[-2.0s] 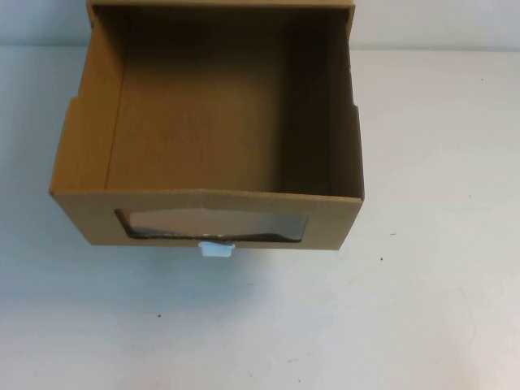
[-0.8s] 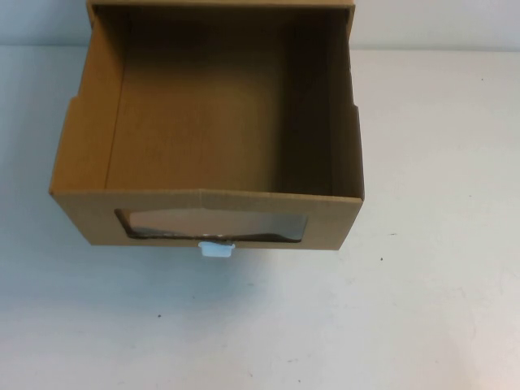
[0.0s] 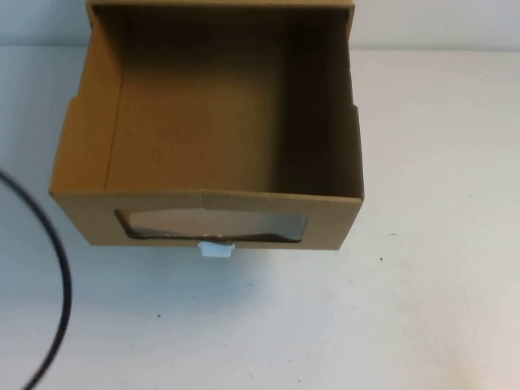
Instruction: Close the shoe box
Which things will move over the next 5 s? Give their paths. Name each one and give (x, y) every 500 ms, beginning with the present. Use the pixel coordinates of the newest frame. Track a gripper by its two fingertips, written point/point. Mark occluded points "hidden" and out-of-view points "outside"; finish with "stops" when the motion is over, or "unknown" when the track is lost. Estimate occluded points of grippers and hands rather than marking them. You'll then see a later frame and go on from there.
brown cardboard shoe box drawer: (210, 133) (210, 133) (210, 133) (210, 133) (210, 133) (210, 133) (211, 130) (214, 122) (216, 117) (217, 108) (220, 84)
robot's right gripper: outside outside outside outside outside outside (305, 241)/(305, 241) (232, 200)/(233, 200) (224, 174)/(224, 174) (223, 157)/(224, 157) (230, 89)/(230, 89)

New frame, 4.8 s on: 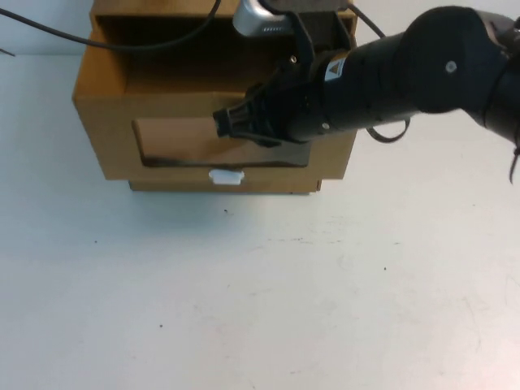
brown cardboard shoe box drawer: (219, 94) (221, 68) (223, 60) (223, 59) (221, 55) stops
robot's right gripper: (237, 120)/(237, 120) (229, 64)/(229, 64) (224, 54)/(224, 54) (215, 41)/(215, 41) (215, 34)/(215, 34) outside (440, 97)/(441, 97) outside outside outside outside

